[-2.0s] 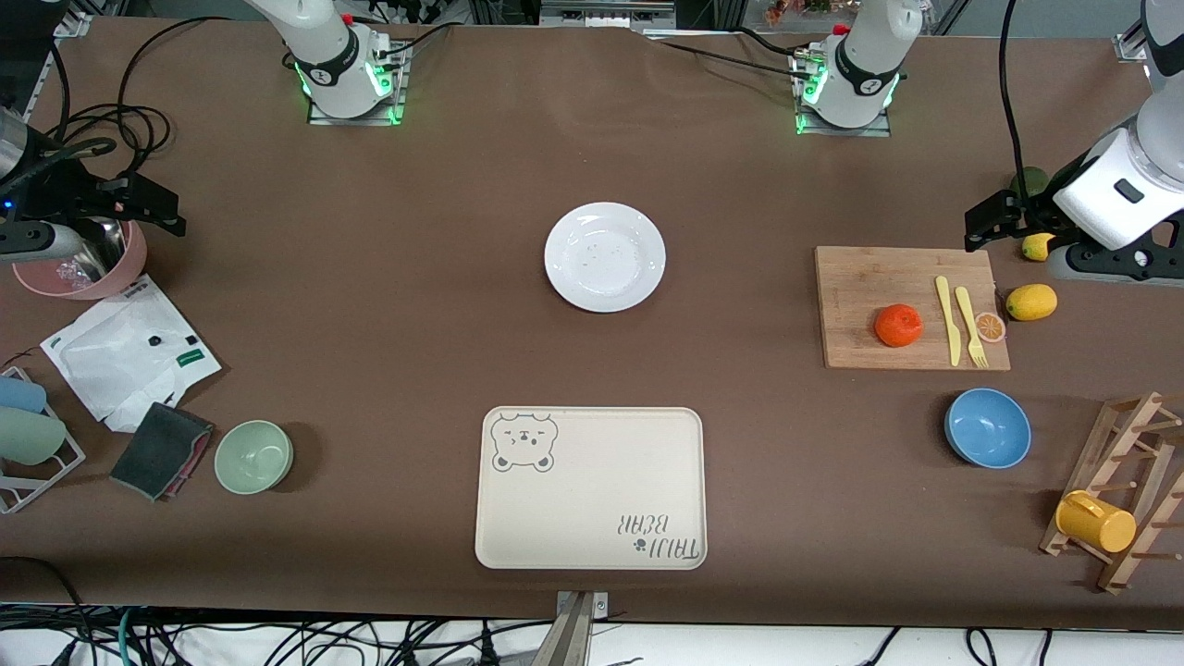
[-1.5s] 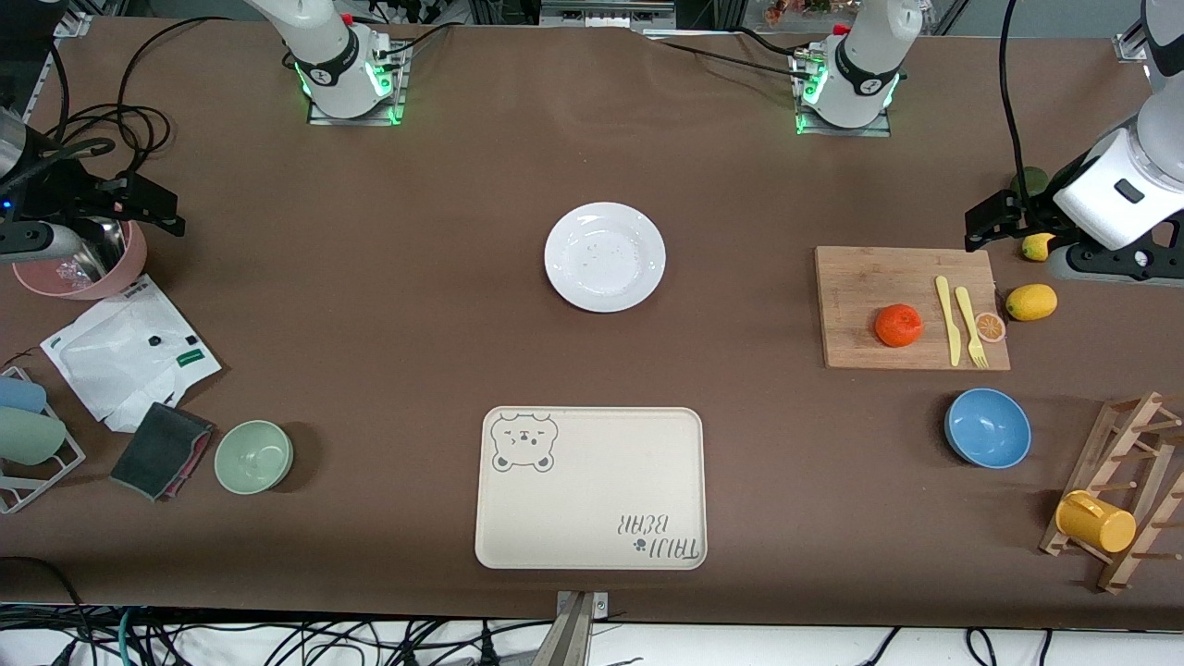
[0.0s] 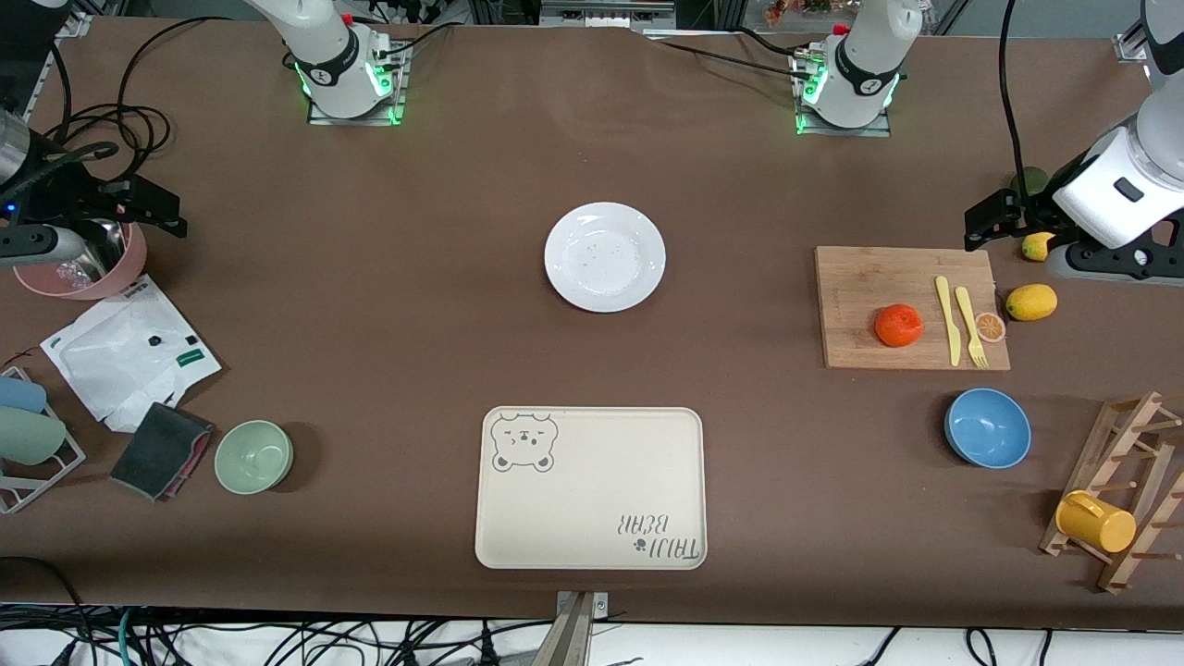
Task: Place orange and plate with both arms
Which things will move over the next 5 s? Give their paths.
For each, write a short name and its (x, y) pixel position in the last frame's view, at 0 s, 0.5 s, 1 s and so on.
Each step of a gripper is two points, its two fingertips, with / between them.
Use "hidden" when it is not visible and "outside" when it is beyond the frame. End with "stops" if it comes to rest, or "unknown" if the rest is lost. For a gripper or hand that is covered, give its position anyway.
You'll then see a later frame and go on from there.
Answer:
orange: (897, 326) (897, 326) (897, 326) (897, 326) (897, 326) (897, 326) (897, 326) (897, 326) (901, 327) (904, 332) (848, 316)
robot's left gripper: (969, 243)/(1045, 249) (969, 243)/(1045, 248) (972, 250)/(1046, 254) (938, 292)/(1003, 295) (910, 327)/(967, 328) (892, 328)/(945, 331) (884, 325)/(934, 327) (878, 322)/(927, 324) (881, 323)/(922, 324) (881, 327)/(923, 328) (837, 313)/(882, 315)
robot's right gripper: (108, 237)/(181, 231) (110, 236)/(182, 230) (109, 235)/(181, 229) (107, 235)/(180, 229) (110, 239)/(181, 234) (150, 245)/(220, 236) (130, 238)/(202, 230) (140, 240)/(211, 235) (136, 246)/(208, 242) (146, 248)/(218, 242) (142, 240)/(215, 234)

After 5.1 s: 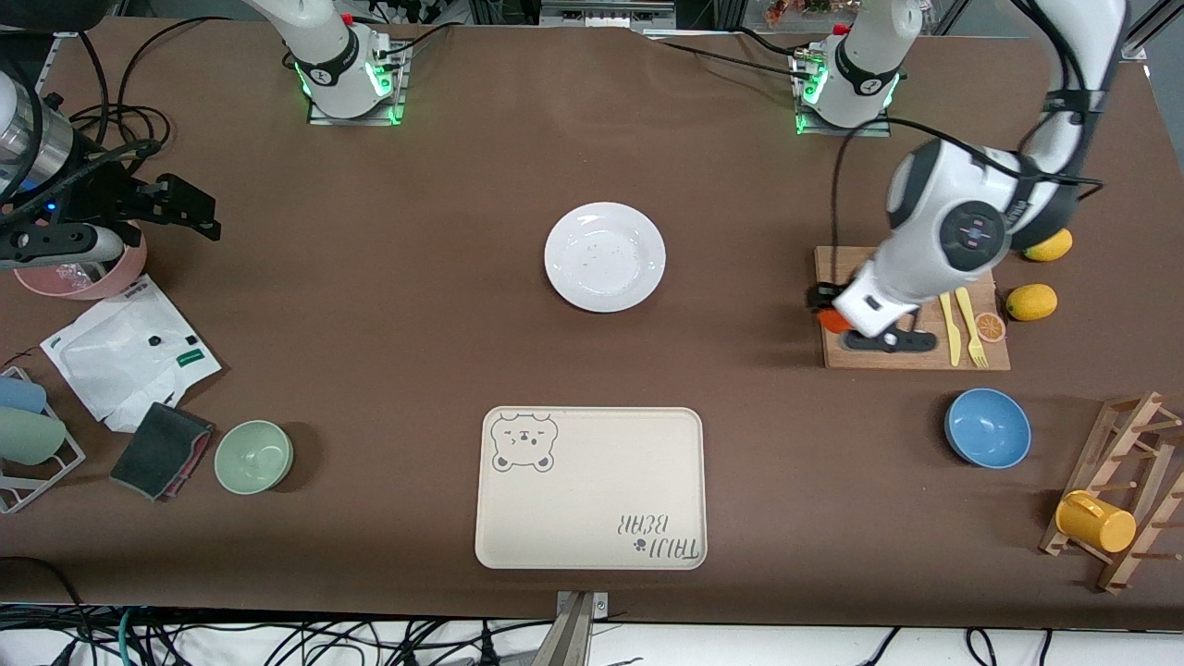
orange: (838, 313) hidden hidden hidden hidden (607, 257) stops
robot's left gripper: (818, 307)/(863, 308) (685, 257)/(729, 253) (582, 216)/(623, 211) (583, 245)/(622, 239) (584, 248)/(629, 241) (590, 265)/(637, 256) (673, 287)/(727, 265) (813, 291)/(879, 284) (925, 277)/(998, 287) (965, 284)/(1039, 291) (956, 265)/(1030, 273)
robot's right gripper: (141, 239)/(214, 233) (142, 237)/(214, 230) (142, 235)/(215, 229) (141, 235)/(214, 229) (141, 233)/(213, 227) (153, 232)/(225, 225) (222, 247)/(288, 234) (341, 280)/(395, 264) (438, 299)/(480, 283) (483, 300)/(515, 284) (520, 273)/(547, 258)

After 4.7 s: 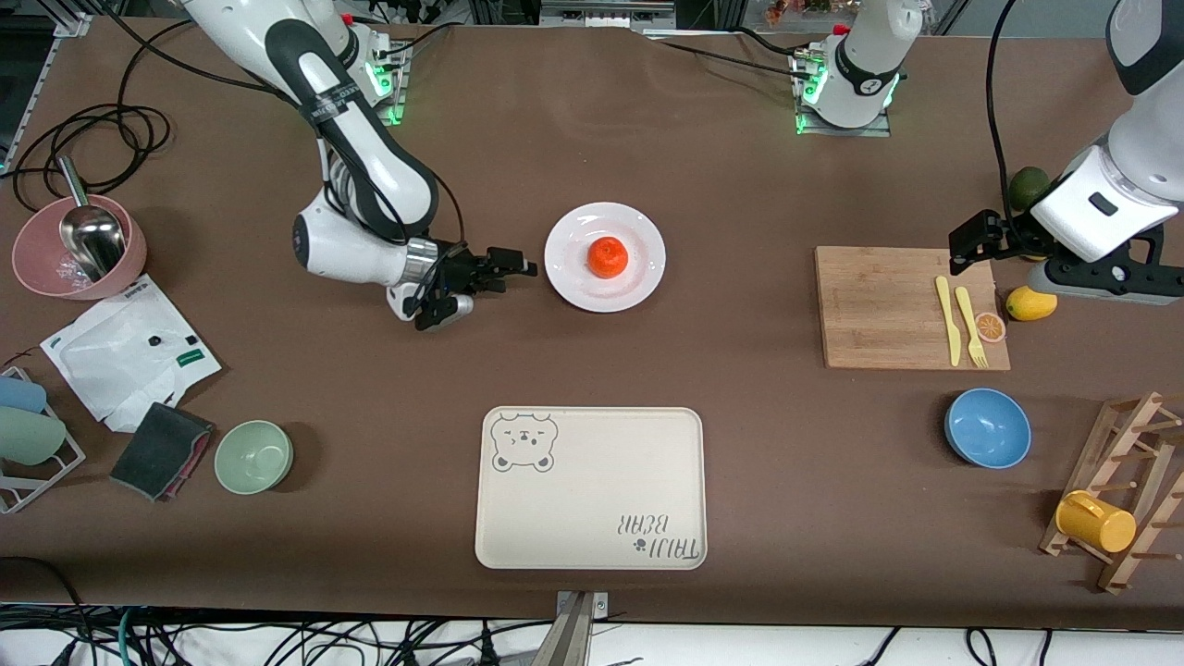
orange: (607, 257) (607, 257) (607, 257) (607, 257) (609, 257) (613, 257) (615, 258) (612, 286) (608, 334) (605, 387) (598, 459)
white plate: (605, 257) (605, 257) (605, 257) (605, 257) (607, 257) (611, 256) (614, 257) (609, 285) (605, 334) (601, 387) (596, 459)
robot's right gripper: (504, 287)/(534, 271) (527, 268)/(555, 252) (532, 267)/(558, 253) (546, 262)/(569, 248) (554, 260)/(567, 252) (557, 258)/(564, 254) (561, 256)/(562, 256) (556, 283)/(557, 282) (554, 317)/(555, 316) (543, 378)/(544, 378) (538, 445)/(539, 444)

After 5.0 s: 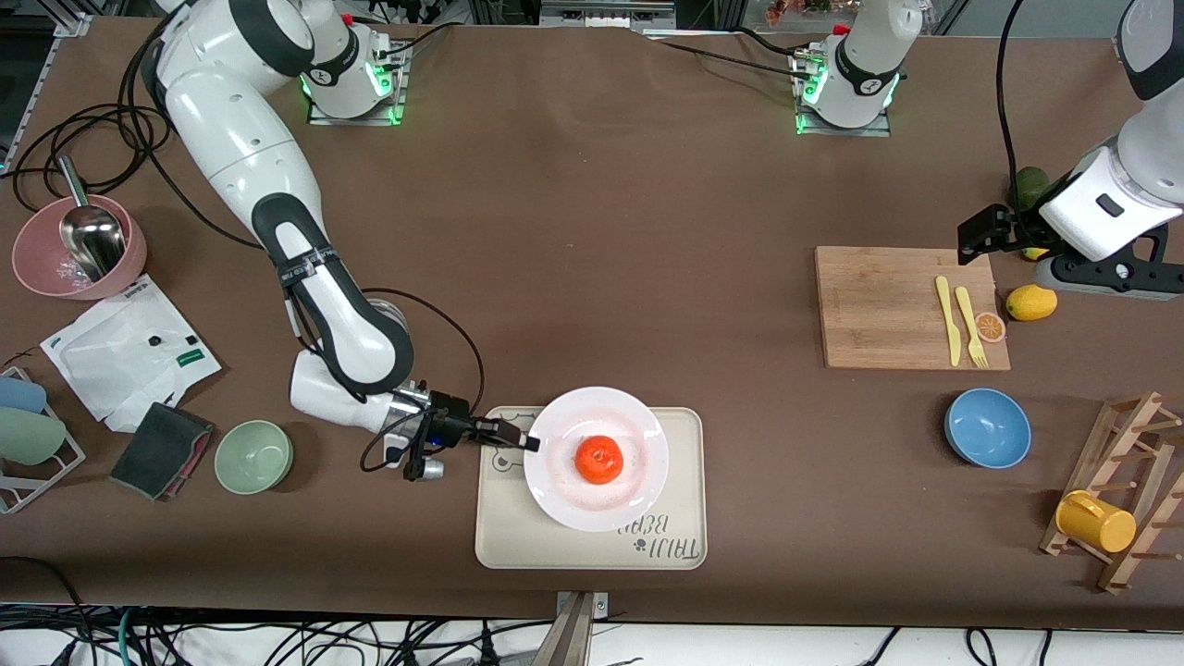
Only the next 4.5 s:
robot's right gripper: (538, 445)/(539, 444) (551, 453)/(552, 453) (546, 456)/(548, 456) (531, 461)/(539, 459) (493, 460)/(516, 452) (443, 434)/(478, 415) (335, 335)/(383, 315) (246, 244)/(308, 231) (158, 198)/(230, 188) (134, 199)/(209, 192)

